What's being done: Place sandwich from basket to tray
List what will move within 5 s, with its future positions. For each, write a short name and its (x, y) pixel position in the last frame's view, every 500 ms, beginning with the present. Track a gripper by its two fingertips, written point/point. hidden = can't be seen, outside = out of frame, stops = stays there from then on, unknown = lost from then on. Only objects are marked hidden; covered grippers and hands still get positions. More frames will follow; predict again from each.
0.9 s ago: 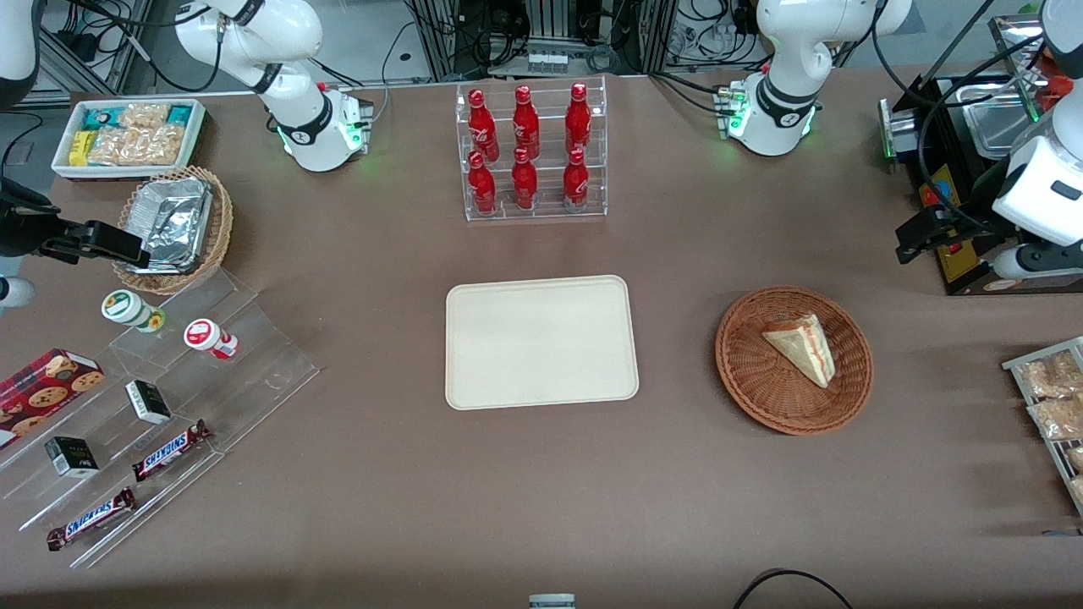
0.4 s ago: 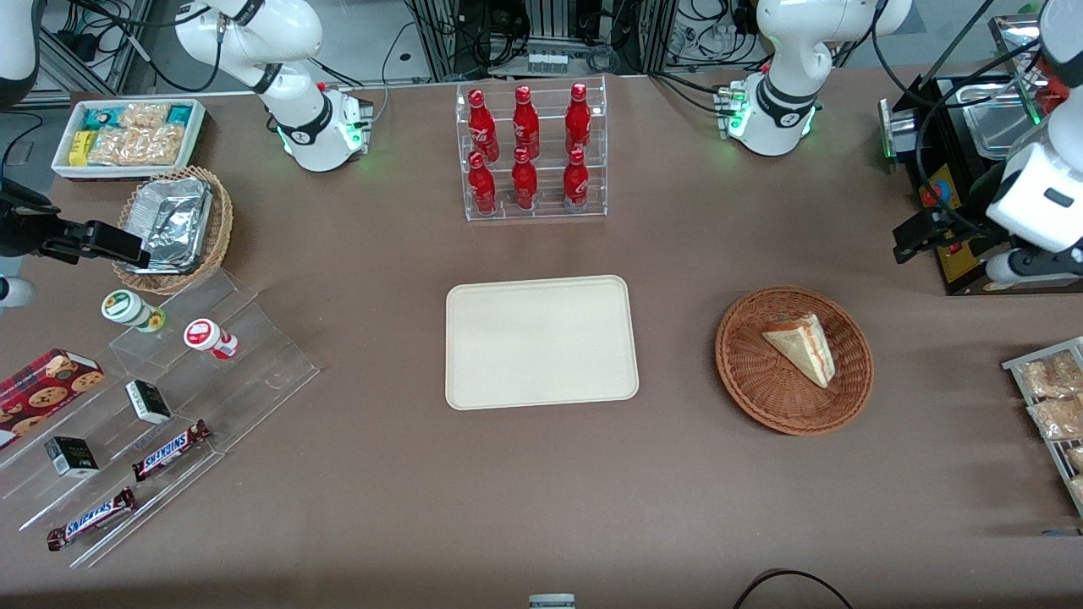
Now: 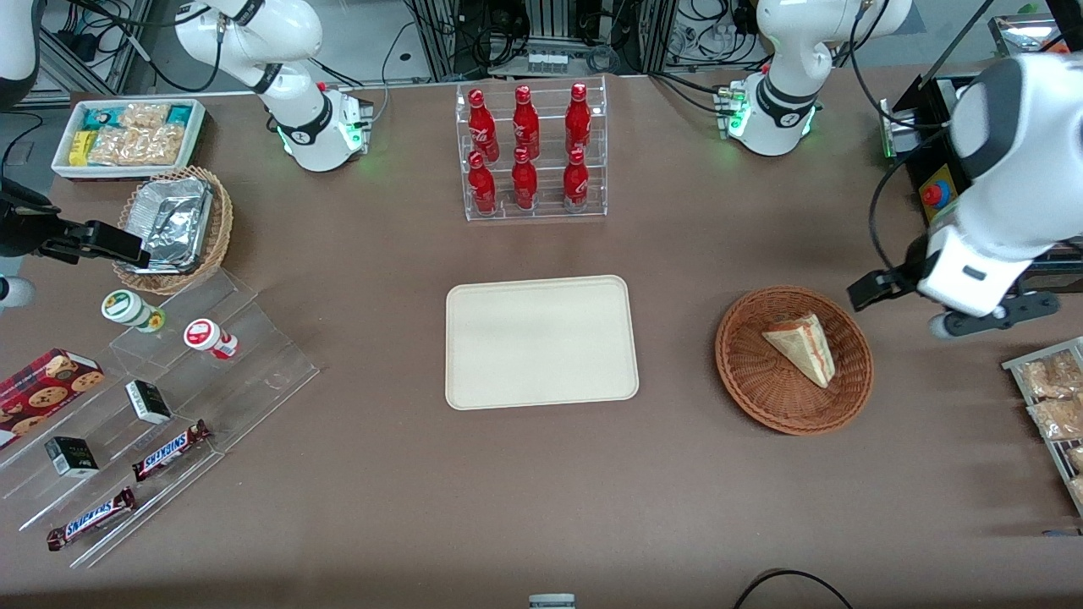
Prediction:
triangular sandwich: (802, 348) (802, 348) (802, 348) (802, 348) (802, 348) (802, 348) (802, 348) (804, 350) (799, 350) (745, 346) (648, 344)
gripper: (856, 306)/(915, 291) (811, 335)/(856, 308) (812, 341)/(845, 309) (805, 338)/(834, 308) (790, 336)/(818, 307) (786, 342)/(813, 313) (786, 346)/(813, 318) (792, 342)/(805, 329) (807, 336)/(814, 330) (739, 320)/(746, 316) (620, 313)/(628, 311)

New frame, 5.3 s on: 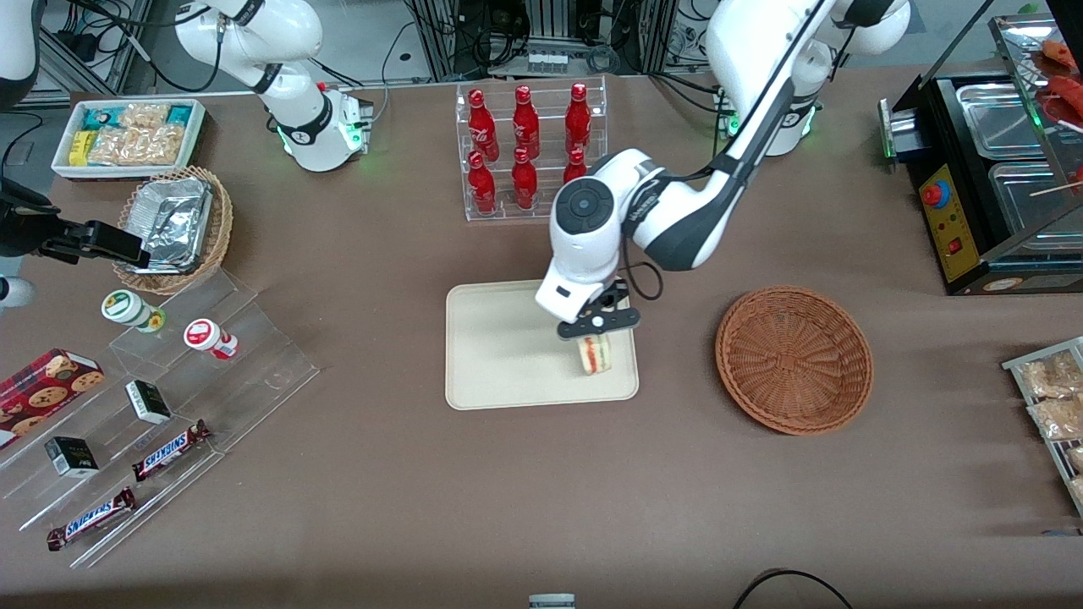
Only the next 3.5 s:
triangular sandwich: (592, 343) (546, 338) stops
gripper: (584, 316)/(591, 314) (542, 313)/(549, 312) (536, 315)/(543, 315) (534, 316)/(545, 315) (526, 322)/(571, 315) (626, 322)/(680, 301) (767, 285)/(830, 268) (879, 260)/(952, 254)

